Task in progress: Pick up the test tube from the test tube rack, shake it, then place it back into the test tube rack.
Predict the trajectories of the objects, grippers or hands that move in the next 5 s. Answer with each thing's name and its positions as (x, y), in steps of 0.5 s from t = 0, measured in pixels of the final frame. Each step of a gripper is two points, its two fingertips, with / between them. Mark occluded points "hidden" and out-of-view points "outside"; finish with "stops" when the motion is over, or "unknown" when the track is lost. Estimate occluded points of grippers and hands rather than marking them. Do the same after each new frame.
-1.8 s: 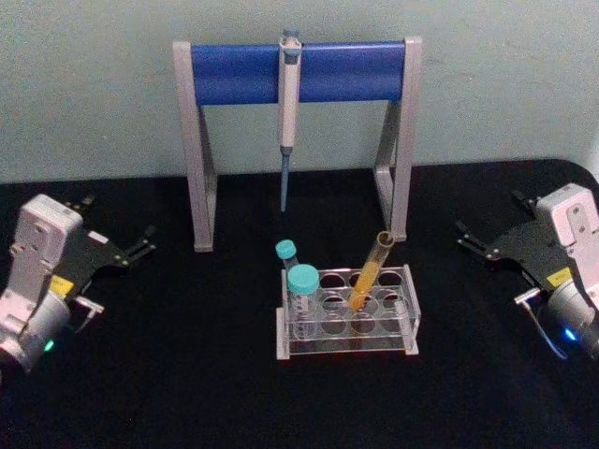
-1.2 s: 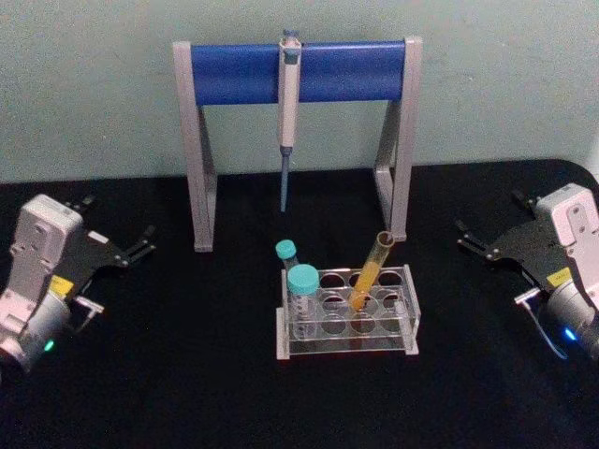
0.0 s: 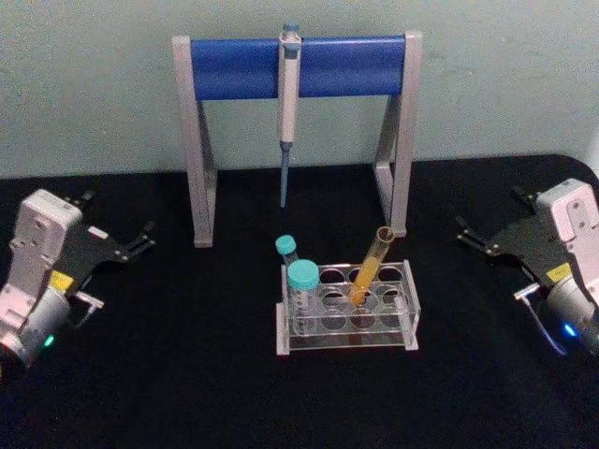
robot's right gripper: (465, 228)/(518, 199) (450, 256)/(500, 223) (435, 285)/(483, 248) (402, 301)/(446, 260) (372, 305)/(415, 262) (356, 290)/(398, 249) (350, 277)/(393, 238) (346, 274)/(387, 235) (344, 273)/(385, 234) (349, 266)/(378, 239) (360, 258)/(371, 249)

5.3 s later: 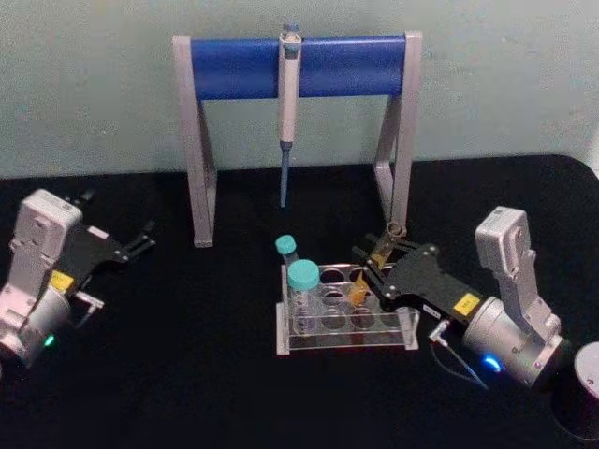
glass test tube with orange liquid: (376, 263) (373, 260) (373, 249) (376, 241) (379, 233) (382, 225) (383, 213) (385, 201) (379, 200) (373, 199) (374, 201)
robot's right gripper: (361, 258)/(370, 249) (359, 255)/(368, 246) (359, 244)/(368, 234) (366, 227)/(376, 217) (367, 217)/(377, 208) (365, 218)/(375, 208) (350, 217)/(360, 207) (370, 190)/(380, 181) (386, 213)/(396, 203) (338, 226)/(348, 215) (364, 190)/(374, 181)

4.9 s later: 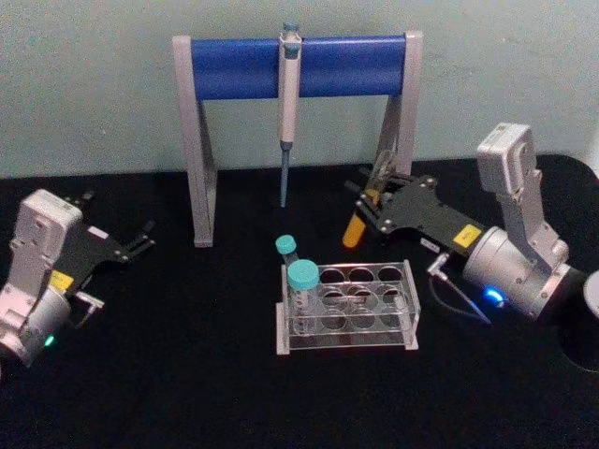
glass test tube with orange liquid: (369, 198) (395, 214) (405, 216) (405, 209) (405, 202) (411, 211) (414, 218) (414, 225) (413, 233) (411, 240) (408, 245)
robot's right gripper: (356, 192)/(366, 183) (390, 204)/(400, 195) (361, 232)/(372, 221) (343, 198)/(354, 189) (386, 186)/(397, 178) (395, 204)/(406, 195) (399, 211)/(410, 202) (397, 221)/(408, 212) (396, 227)/(407, 218) (396, 232)/(407, 224) (393, 238)/(404, 230)

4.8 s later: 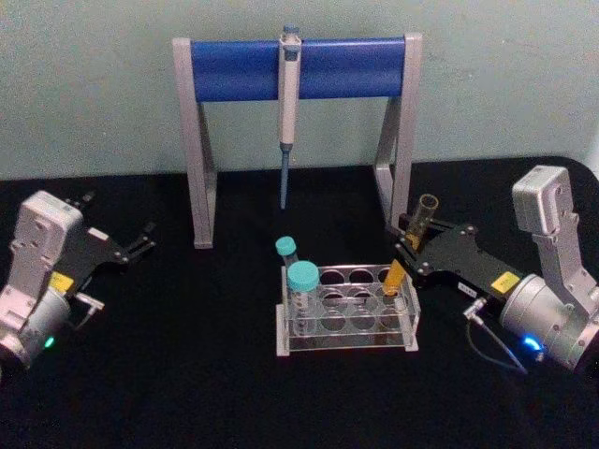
glass test tube with orange liquid: (410, 244) (406, 246) (404, 249) (403, 252) (402, 254) (402, 254) (402, 256) (401, 264) stops
robot's right gripper: (395, 236)/(405, 228) (392, 238)/(402, 230) (390, 239)/(401, 231) (387, 244)/(397, 237) (389, 246)/(399, 239) (389, 246)/(400, 239) (386, 247)/(401, 237) (375, 255)/(411, 229) (375, 261)/(419, 227) (391, 272)/(436, 237) (407, 258)/(456, 222)

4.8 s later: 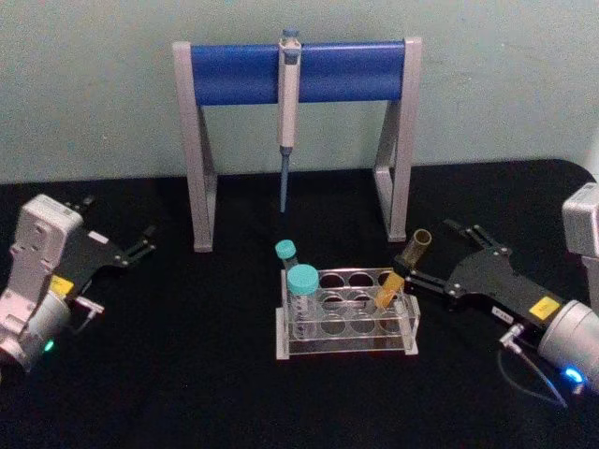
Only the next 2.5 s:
robot's right gripper: (403, 266)/(450, 230) (417, 238)/(468, 203) (445, 180)/(508, 156) (457, 190)/(517, 175) (447, 223)/(504, 209) (445, 232)/(501, 217)

